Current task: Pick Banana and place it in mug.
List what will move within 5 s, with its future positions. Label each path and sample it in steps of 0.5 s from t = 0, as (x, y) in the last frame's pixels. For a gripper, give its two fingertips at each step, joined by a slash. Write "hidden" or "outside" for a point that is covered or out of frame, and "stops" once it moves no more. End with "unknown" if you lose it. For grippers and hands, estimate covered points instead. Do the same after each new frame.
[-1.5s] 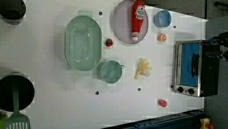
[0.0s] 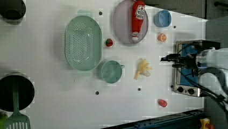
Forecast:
peeled toy banana: (143, 68) (143, 68) (143, 68) (145, 66) (155, 62) (182, 58) (161, 68) (136, 74) (122, 79) (110, 74) (108, 73)
robot gripper: (160, 61)/(161, 58) (153, 64)/(153, 62) (145, 68)/(146, 66) (143, 67)/(144, 66) (154, 63)/(154, 61) (181, 60)/(182, 57) (159, 70)/(159, 67) (134, 75)/(135, 72) (121, 78)/(121, 76) (116, 75)/(117, 72) (124, 67)/(125, 64)

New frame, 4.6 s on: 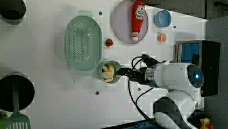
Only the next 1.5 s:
robot gripper: (115, 74)/(116, 71) (127, 66)/(129, 63) (193, 66)/(192, 63) outside

